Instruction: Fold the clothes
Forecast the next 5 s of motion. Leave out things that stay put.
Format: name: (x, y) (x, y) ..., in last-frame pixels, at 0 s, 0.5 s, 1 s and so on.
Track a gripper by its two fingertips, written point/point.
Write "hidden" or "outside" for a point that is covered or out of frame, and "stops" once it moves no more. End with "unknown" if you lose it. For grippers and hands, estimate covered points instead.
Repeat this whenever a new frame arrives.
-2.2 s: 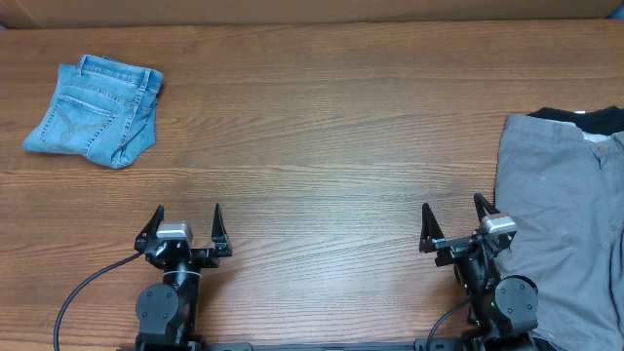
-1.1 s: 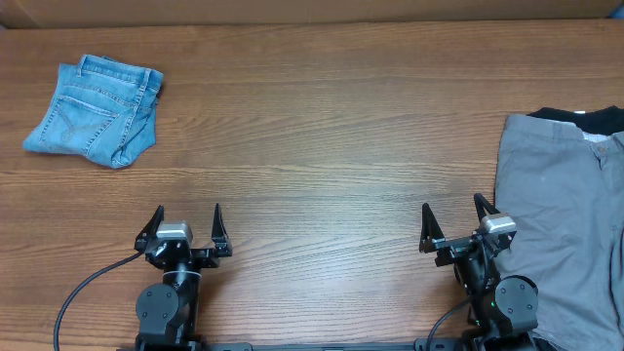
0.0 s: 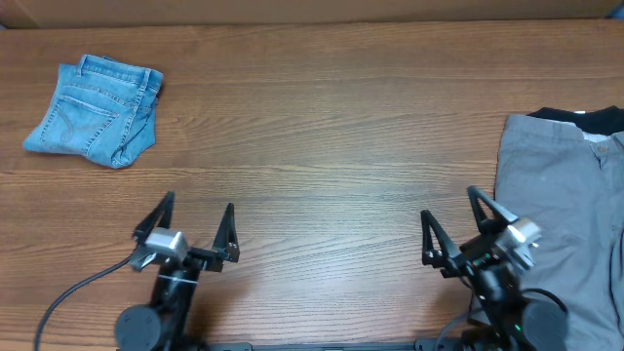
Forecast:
grey shorts: (593, 228) (593, 228) (593, 228) (593, 228) (593, 228) (593, 228) (562, 213) (523, 193) (507, 201) stops
robot's left gripper: (174, 192)/(229, 203) (146, 140)/(211, 147) (177, 120)/(233, 121) (201, 127)/(251, 128) (202, 129)/(252, 130) (202, 136)/(252, 137) (202, 138)/(252, 139) (167, 128)/(221, 123) (206, 98)/(261, 104) (317, 62)/(359, 79) (354, 112)/(384, 121)
robot's right gripper: (423, 212)/(468, 188) (420, 170)/(469, 157) (439, 94)/(489, 102) (494, 85)/(532, 107) (494, 125)/(519, 141) (511, 136)/(511, 136) (557, 70)/(557, 70) (379, 72)/(410, 67) (410, 46)/(465, 50) (496, 64)/(559, 80) (481, 71)/(540, 89)

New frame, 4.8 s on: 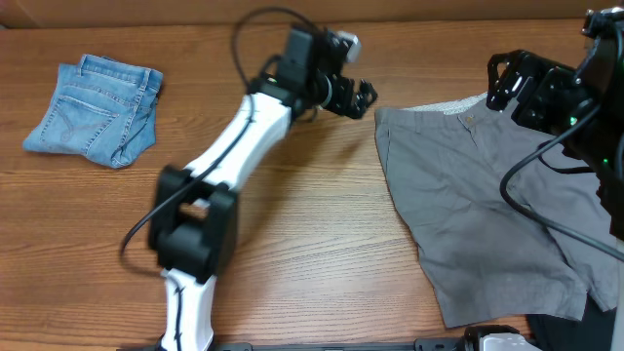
grey shorts: (507, 201) (507, 201) (506, 200) (499, 198) (394, 174) (355, 174) (355, 174) (355, 174) (355, 174) (341, 171) (305, 165)
robot's left gripper: (343, 88)/(378, 101) (367, 109)/(391, 117) (377, 117)/(392, 121) (371, 115)/(371, 115) (258, 80)/(261, 80) (201, 90)/(241, 91) (217, 118)/(248, 120) (253, 99)/(267, 103) (282, 110)/(304, 119) (246, 119)/(246, 119) (189, 126)/(195, 124)
robot's right gripper: (489, 64)/(549, 82) (475, 80)/(530, 98) (470, 93)/(523, 110) (471, 100)/(521, 116) (471, 103)/(521, 120) (471, 103)/(523, 124) (445, 158)/(489, 177) (451, 169)/(478, 191) (442, 170)/(468, 190) (442, 169)/(469, 190) (439, 157)/(467, 175)

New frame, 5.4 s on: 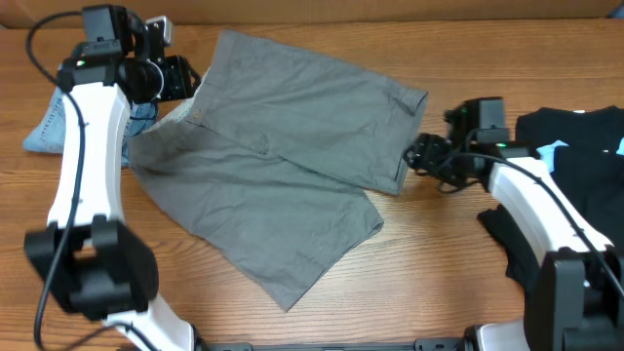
grey shorts: (276, 161) (276, 161) (276, 161) (276, 161) (290, 163) (290, 163) (290, 163) (290, 163) (290, 163) (290, 163) (297, 166)
robot's left gripper: (186, 82)/(202, 79) (223, 104)/(240, 105) (219, 115)/(238, 116) (216, 117)/(235, 118) (216, 116)/(235, 117) (208, 117)/(231, 119) (203, 117)/(229, 119) (202, 117)/(229, 119) (201, 116)/(230, 119) stops
robot's right gripper: (401, 152)/(425, 162) (406, 108)/(427, 120) (405, 92)/(423, 103) (420, 93)/(420, 94) (445, 74)/(451, 81) (461, 103)/(471, 117) (403, 173)/(420, 183) (411, 195)/(411, 195) (410, 183)/(423, 191) (400, 190)/(400, 190) (426, 207)/(427, 208)

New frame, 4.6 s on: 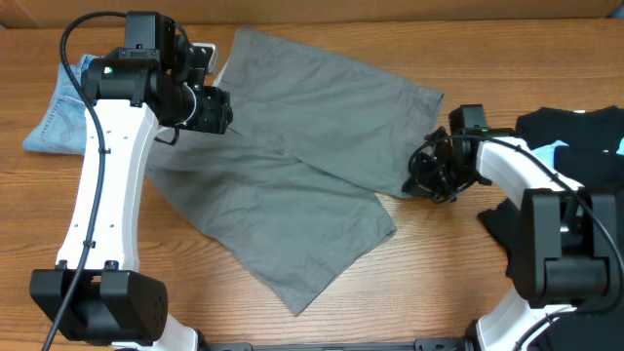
grey shorts: (290, 163) (298, 167) (307, 172) (309, 173) (312, 172) (336, 174) (336, 174) (336, 174) (340, 176) (349, 183) (349, 183)
robot's left gripper: (200, 115)/(230, 118) (197, 115)/(229, 118) (201, 134)/(225, 137) (198, 145)/(223, 148) (194, 142)/(221, 146) (195, 158)/(221, 162) (197, 156)/(224, 160) (196, 155)/(224, 159) (196, 154)/(224, 158) (195, 153)/(226, 158) (220, 140)/(250, 145)
robot's right gripper: (405, 190)/(405, 190) (432, 208)/(440, 212) (434, 193)/(454, 207) (401, 245)/(418, 252) (415, 241)/(415, 241) (454, 223)/(465, 233) (418, 229)/(433, 239) (383, 298)/(405, 306) (378, 309)/(379, 310) (414, 315)/(425, 319) (388, 264)/(416, 277)

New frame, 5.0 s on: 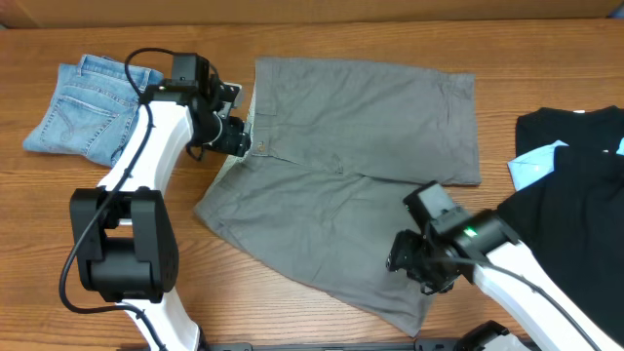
grey shorts: (349, 183) (349, 183) (329, 188) (285, 195) (285, 195) (285, 195) (285, 195) (320, 184) stops
robot's left gripper: (220, 140)/(250, 145) (233, 164)/(246, 168) (209, 179)/(209, 179) (169, 190)/(169, 190) (156, 174)/(172, 170) (156, 174)/(178, 168) (156, 173)/(178, 167) (158, 165)/(183, 159) (166, 101)/(192, 98) (178, 80)/(205, 76) (189, 86)/(213, 82)
robot's right gripper: (388, 264)/(416, 277) (376, 234)/(405, 245) (382, 232)/(413, 243) (387, 235)/(420, 248) (424, 215)/(430, 218) (406, 212)/(424, 219) (412, 214)/(412, 214) (444, 182)/(471, 197) (458, 92)/(487, 107) (453, 87)/(483, 103) (451, 95)/(482, 112)

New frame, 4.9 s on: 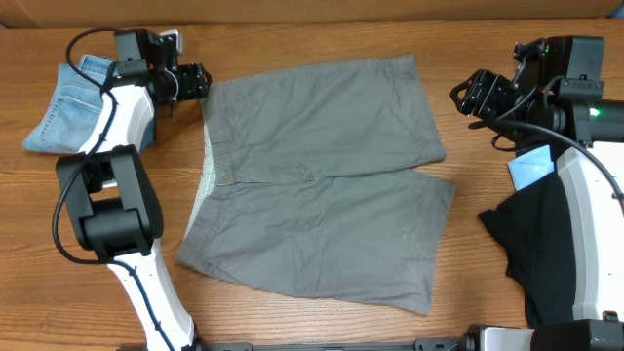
robot's left gripper: (187, 83)/(212, 80) (190, 86)/(213, 83) (194, 83)/(210, 81) (187, 93)/(200, 90) (225, 115)/(227, 115) (233, 126)/(237, 126) (235, 105)/(240, 104) (210, 68)/(237, 65) (170, 65)/(193, 58) (195, 81)/(211, 76) (207, 81)/(207, 81)
robot's right gripper: (451, 95)/(482, 112) (452, 95)/(483, 112) (448, 101)/(478, 119) (456, 109)/(464, 114) (420, 135)/(423, 137) (420, 135)/(421, 136) (422, 116)/(424, 117) (423, 110)/(435, 116) (434, 89)/(449, 96) stops

